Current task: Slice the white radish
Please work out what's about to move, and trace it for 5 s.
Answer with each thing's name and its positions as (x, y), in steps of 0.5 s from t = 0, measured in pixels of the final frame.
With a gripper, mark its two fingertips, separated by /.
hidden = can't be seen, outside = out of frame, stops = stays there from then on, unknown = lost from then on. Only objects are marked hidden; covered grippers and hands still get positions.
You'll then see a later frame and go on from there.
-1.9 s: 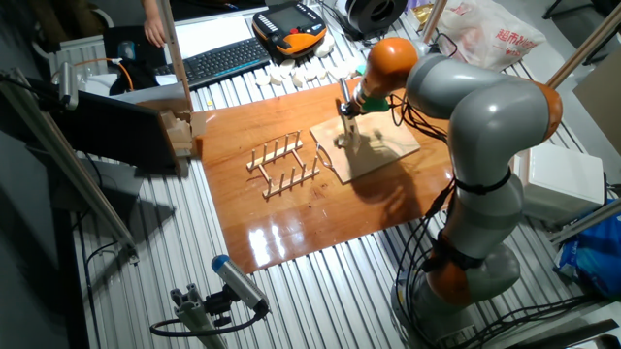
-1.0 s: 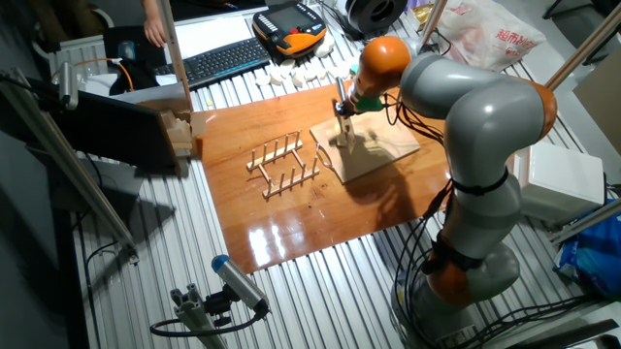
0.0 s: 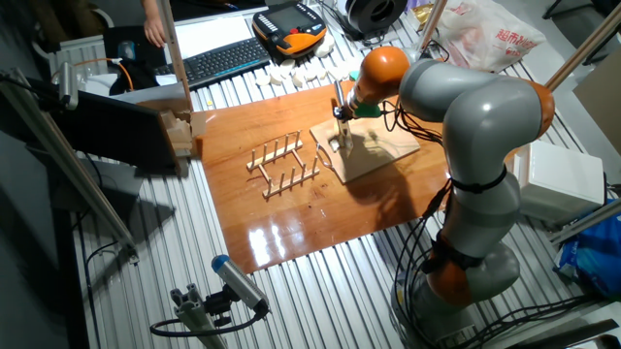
steel kitchen knife: (343, 122) (344, 123) (345, 123) (344, 124) (345, 124) (350, 118) (346, 112) (334, 116) (325, 124) stops
gripper: (342, 120)/(342, 120) (345, 118)/(346, 118) (344, 120)/(344, 120) (343, 122)/(344, 122) (343, 121)/(344, 121) (350, 112)/(351, 112) (342, 106)/(342, 106) (330, 111)/(331, 111) (319, 122)/(319, 122) (321, 122)/(322, 122) (326, 121)/(327, 121)

